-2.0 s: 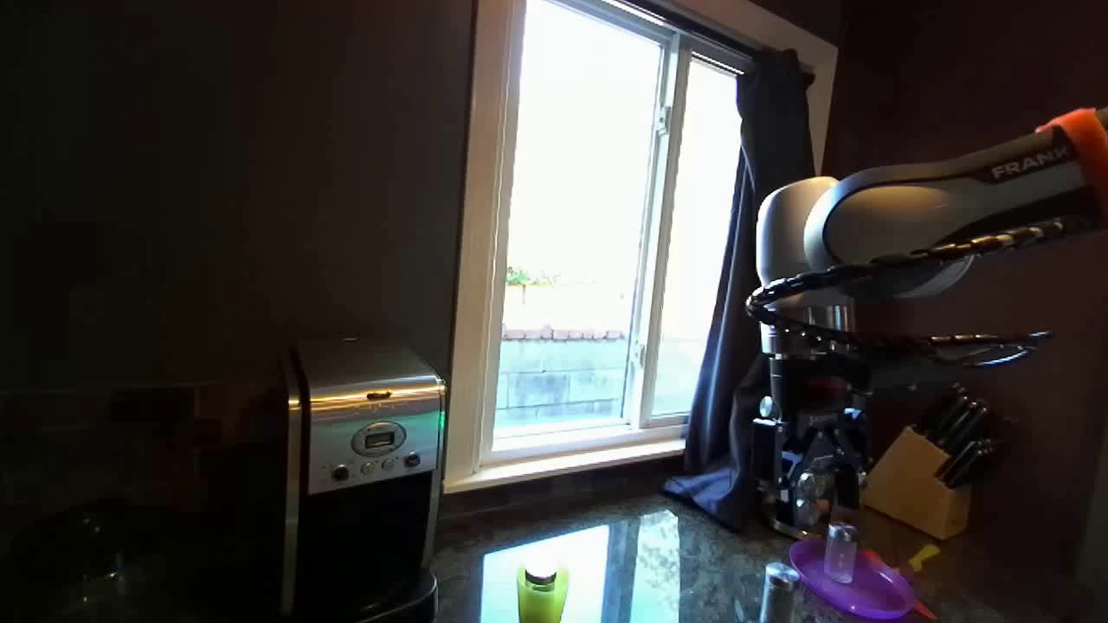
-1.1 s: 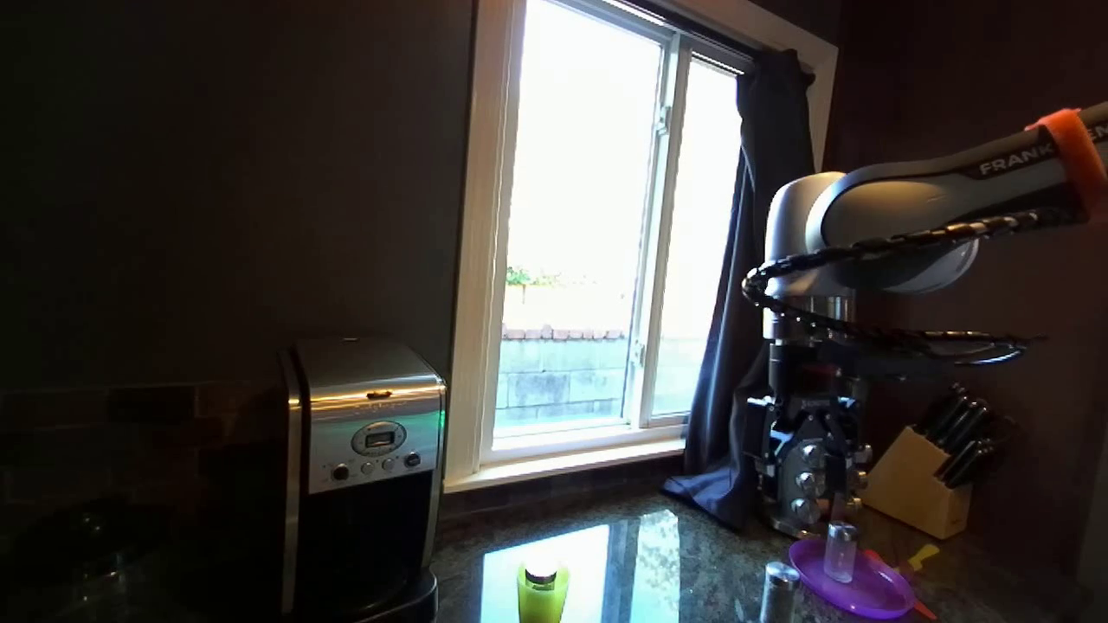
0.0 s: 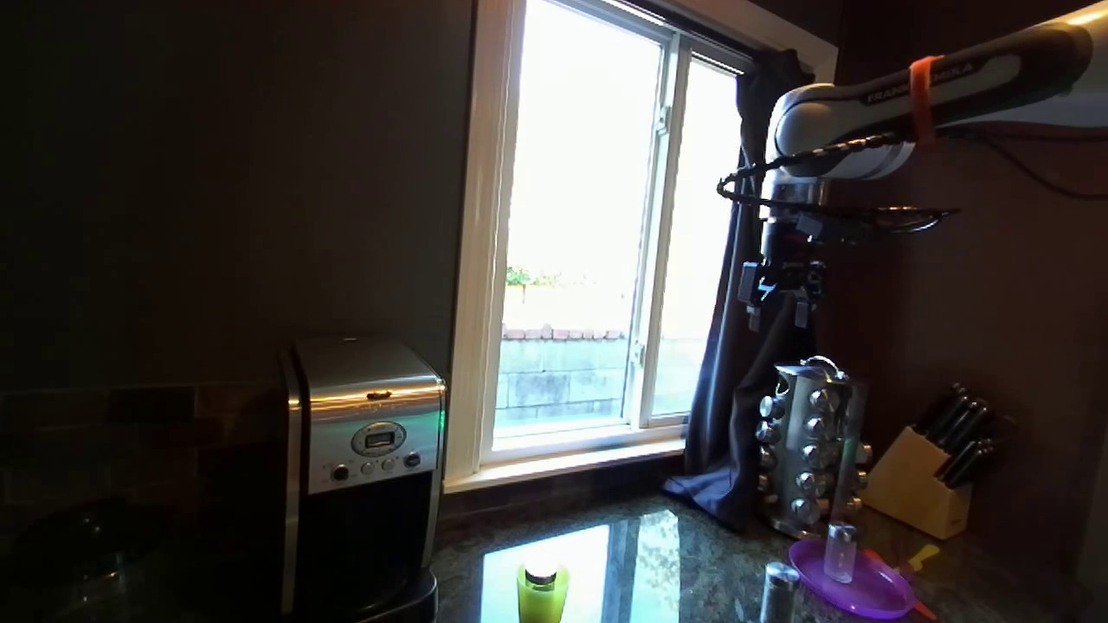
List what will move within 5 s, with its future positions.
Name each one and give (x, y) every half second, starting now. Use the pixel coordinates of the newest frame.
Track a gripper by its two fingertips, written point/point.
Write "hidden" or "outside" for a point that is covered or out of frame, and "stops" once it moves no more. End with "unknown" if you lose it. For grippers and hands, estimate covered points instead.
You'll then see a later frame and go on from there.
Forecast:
gripper: (803, 326)/(761, 331) (826, 324)/(789, 325) (823, 319)/(786, 321) (834, 319)/(798, 317) (838, 337)/(805, 338) (843, 350)/(813, 352) (832, 367)/(819, 367) stops

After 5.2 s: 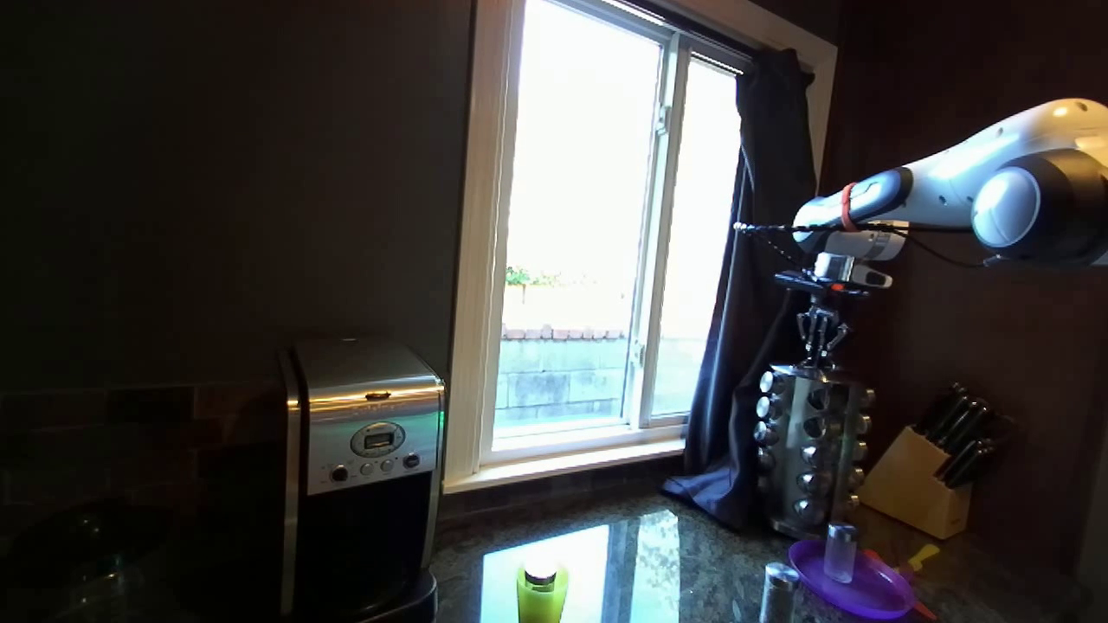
gripper: (822, 367)/(815, 364) (827, 359)/(807, 349) (835, 339)/(797, 325) (851, 340)/(803, 330) (857, 347)/(810, 343) (851, 341)/(807, 340) (843, 349)/(807, 351) (837, 356)/(808, 359) (833, 354)/(808, 356) (825, 342)/(812, 347) (823, 348)/(815, 355)

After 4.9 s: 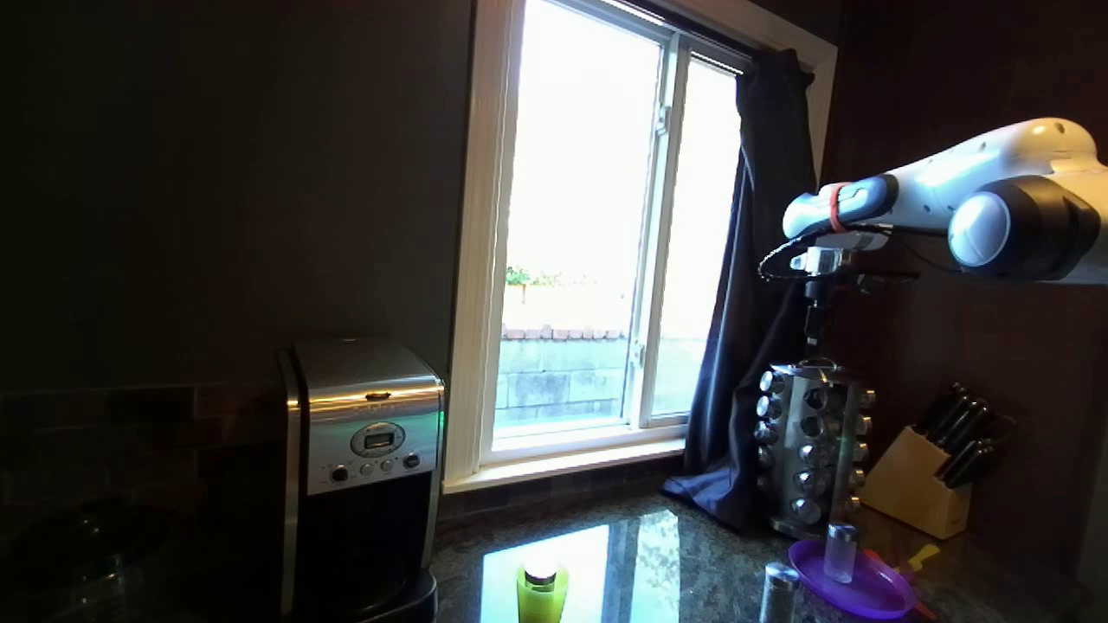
gripper: (823, 348)/(815, 355) (826, 348)/(822, 357) (821, 354)/(827, 361) (823, 365)/(826, 368) (823, 366)/(825, 367) (823, 366)/(825, 367) (823, 366)/(823, 367) (824, 366)/(822, 367) (820, 348)/(812, 353) (836, 327)/(813, 328) (842, 320)/(808, 320)

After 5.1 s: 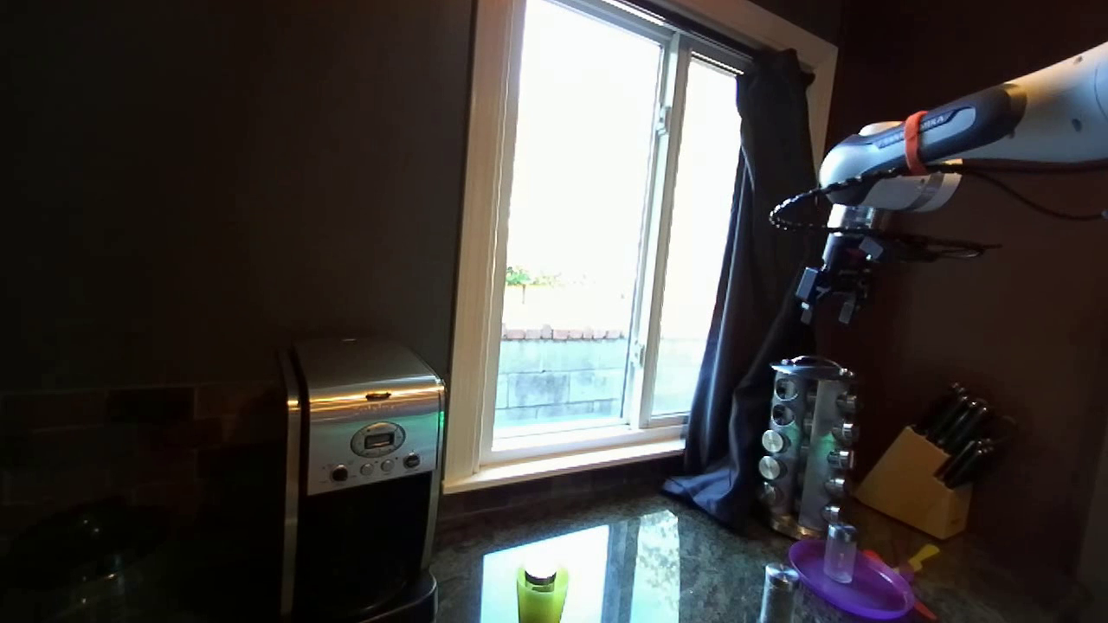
gripper: (846, 322)/(811, 324) (910, 373)/(878, 381) (914, 378)/(883, 386) (924, 445)/(903, 453) (921, 518)/(888, 529) (914, 528)/(881, 540) (853, 563)/(818, 574) (820, 564)/(786, 576) (804, 574)/(774, 583) (793, 578)/(769, 585) (790, 583)/(768, 589)

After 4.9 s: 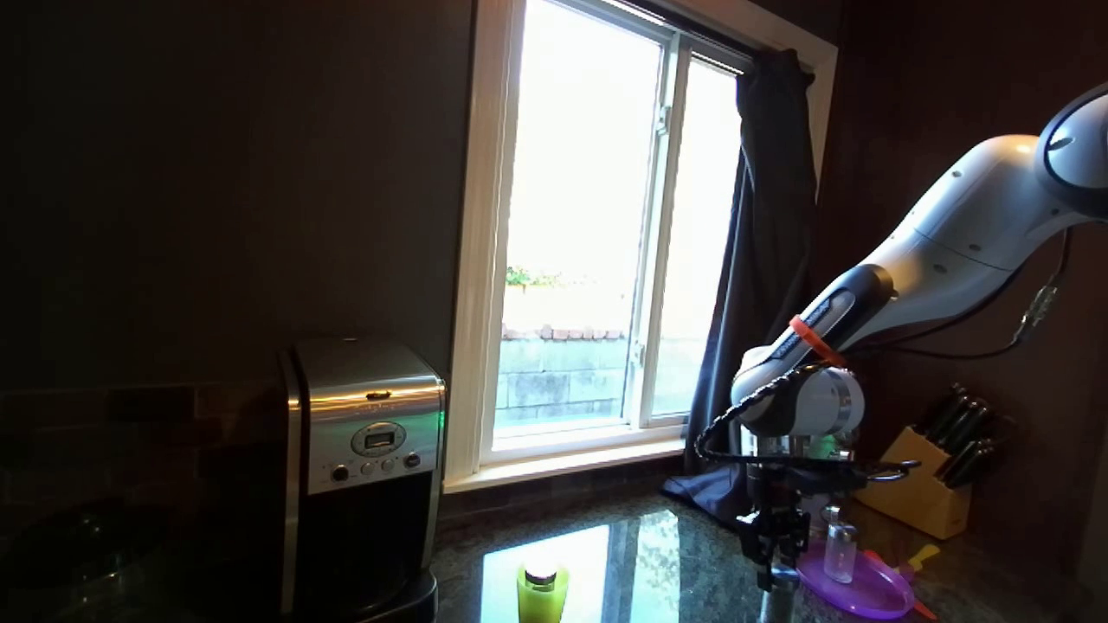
glass spice jar with silver lid: (777, 595) (772, 578) (767, 561) (763, 525) (763, 435) (786, 452) (780, 477) (775, 479) (747, 428) (756, 408) (778, 396)
gripper: (790, 582)/(768, 588) (795, 585)/(767, 594) (791, 590)/(772, 596) (775, 517)/(754, 520) (780, 426)/(754, 423) (802, 447)/(772, 441) (797, 476)/(766, 469) (794, 477)/(763, 470) (759, 427)/(733, 418) (769, 411)/(745, 403) (798, 415)/(772, 406)

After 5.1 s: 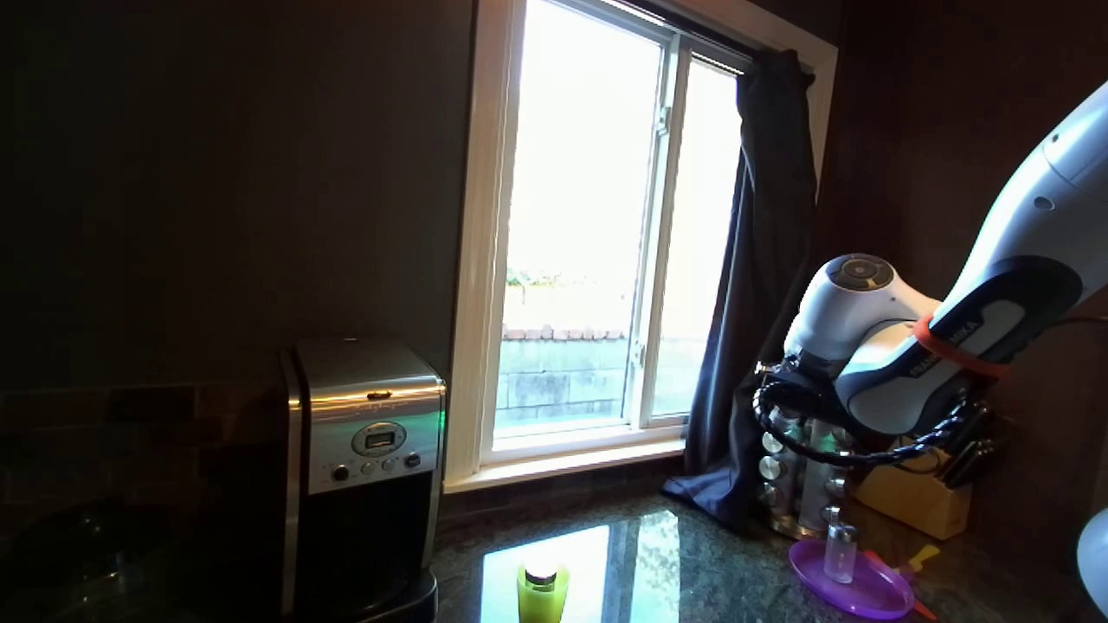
gripper: (800, 415)/(773, 406) (794, 413)/(767, 404) (778, 398)/(753, 388) (788, 386)/(766, 375) stops

